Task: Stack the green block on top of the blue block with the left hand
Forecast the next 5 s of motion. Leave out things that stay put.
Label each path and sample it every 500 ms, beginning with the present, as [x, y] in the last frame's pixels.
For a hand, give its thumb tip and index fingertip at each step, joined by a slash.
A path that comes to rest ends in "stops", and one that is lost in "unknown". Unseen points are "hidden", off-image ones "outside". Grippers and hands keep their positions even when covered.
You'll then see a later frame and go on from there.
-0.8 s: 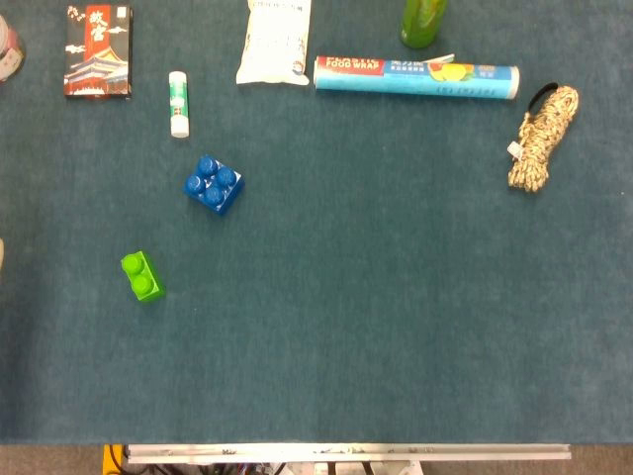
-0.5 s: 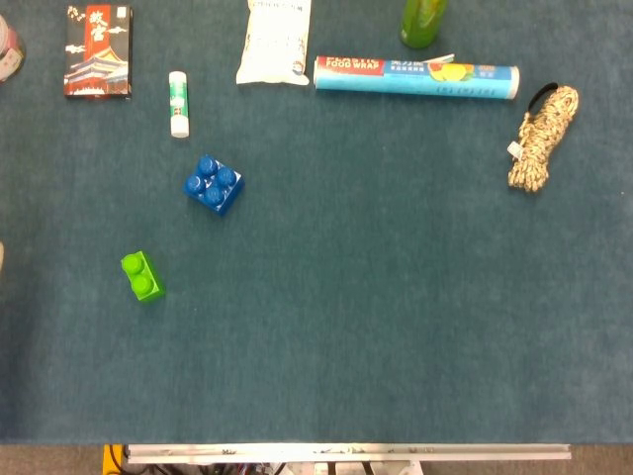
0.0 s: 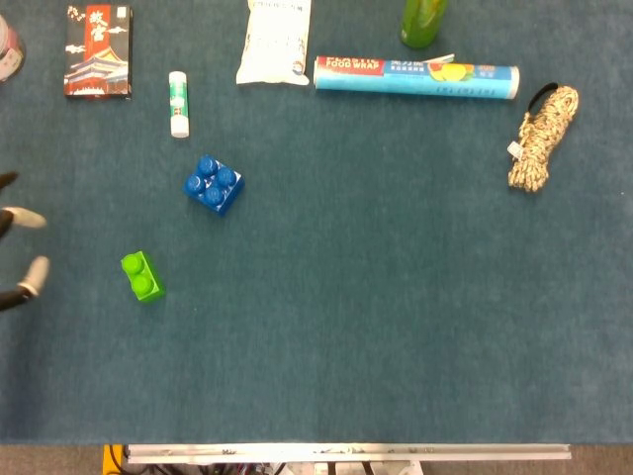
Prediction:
green block: [142, 276] [142, 276] [142, 276] [142, 276] [142, 276] [142, 276] [142, 276] [142, 278] [141, 276] [140, 250] [159, 220]
left robot hand: [44, 259]/[44, 222] [100, 286]/[119, 247] [123, 292]/[155, 252] [106, 296]/[148, 255] [116, 296]/[158, 259] [125, 296]/[164, 263] [134, 296]/[168, 267] [138, 297]/[160, 272] [140, 293]/[159, 268] [139, 267]/[156, 240] [158, 239]/[175, 210]

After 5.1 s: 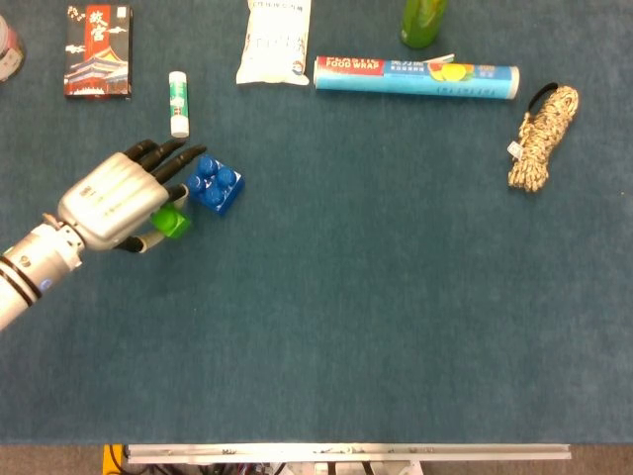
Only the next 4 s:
green block: [164, 215] [184, 204] [186, 187] [197, 186] [201, 192] stops
left robot hand: [163, 234]/[180, 205] [184, 222]/[200, 192] [189, 204]/[201, 174] [199, 201]/[210, 172] [205, 206]/[215, 177] [205, 207]/[219, 173] [192, 203]/[224, 144] [142, 207]/[166, 150] [66, 239]/[69, 204]

